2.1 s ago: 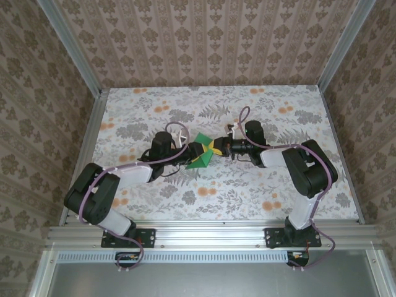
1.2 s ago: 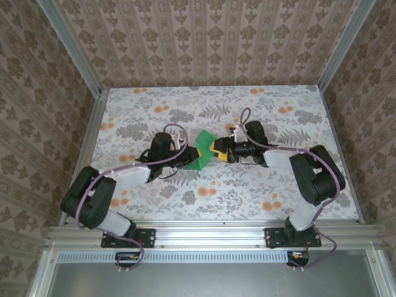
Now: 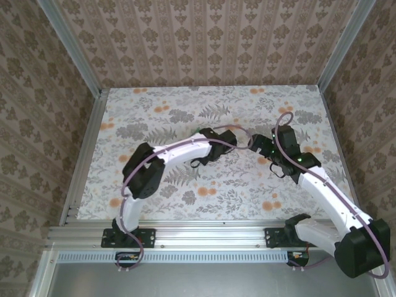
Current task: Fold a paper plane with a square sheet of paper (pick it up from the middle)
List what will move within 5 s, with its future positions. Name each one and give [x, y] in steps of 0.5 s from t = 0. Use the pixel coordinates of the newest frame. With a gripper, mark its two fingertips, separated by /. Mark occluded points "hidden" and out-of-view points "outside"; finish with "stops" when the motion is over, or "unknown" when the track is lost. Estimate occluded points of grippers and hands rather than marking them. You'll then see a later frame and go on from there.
green paper sheet: [202, 141] [199, 153] [197, 157] [197, 157] [197, 157] [199, 158] [201, 158] stops
robot's left gripper: [191, 150]/[191, 150] [201, 158]/[205, 162] [213, 161]/[223, 168] [175, 156]/[185, 154] [180, 165]/[192, 162] [188, 174]/[200, 173] [192, 162]/[201, 159] [194, 164]/[195, 164] [193, 164]/[195, 163] [193, 164]/[195, 163] [194, 163]/[198, 162]
robot's right gripper: [253, 142]/[272, 151] [264, 143]/[283, 154] [261, 144]/[279, 155] [232, 153]/[249, 161] [220, 158]/[237, 165] [220, 157]/[237, 164] [217, 160]/[232, 166] [210, 167]/[220, 170] [206, 168]/[215, 172] [208, 172]/[212, 173] [213, 173]/[213, 173]

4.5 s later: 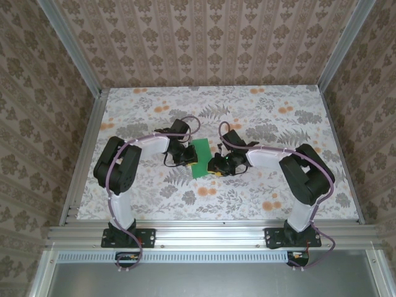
robot's right gripper: [208, 172]/[212, 173] [213, 173]/[213, 173] [216, 176]/[216, 176] [213, 174]/[218, 176] [215, 173]/[217, 174] [210, 171]/[210, 172] [204, 168]/[204, 168] stops

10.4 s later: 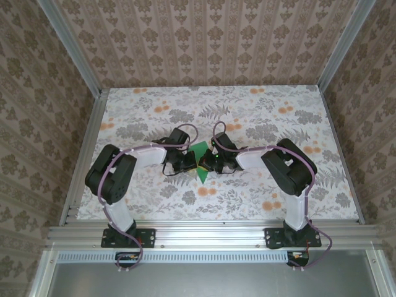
robot's left gripper: [195, 168]/[195, 168] [194, 168]/[194, 168] [195, 166]/[195, 166] [194, 167]/[194, 167] [193, 167]/[193, 166] [193, 166]/[193, 166] [193, 165]/[193, 165] [193, 156]/[193, 156] stops
robot's right gripper: [199, 166]/[199, 166] [199, 166]/[199, 166] [199, 166]/[199, 166] [199, 166]/[199, 166] [200, 164]/[200, 165] [205, 174]/[206, 174] [203, 173]/[205, 174] [202, 171]/[204, 172] [200, 168]/[202, 170] stops

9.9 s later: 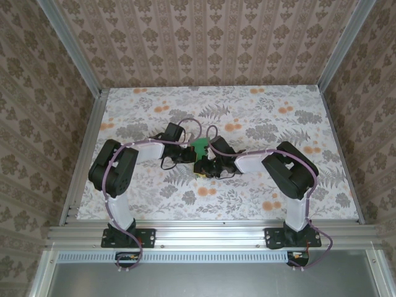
robot's right gripper: [193, 173]/[196, 174] [202, 166]/[207, 168] [204, 161]/[210, 163] [203, 159]/[210, 161] [202, 160]/[208, 161] [202, 160]/[209, 161] [202, 160]/[209, 161] [202, 160]/[209, 161] [204, 162]/[208, 163] [196, 169]/[198, 170] [197, 171]/[198, 172]

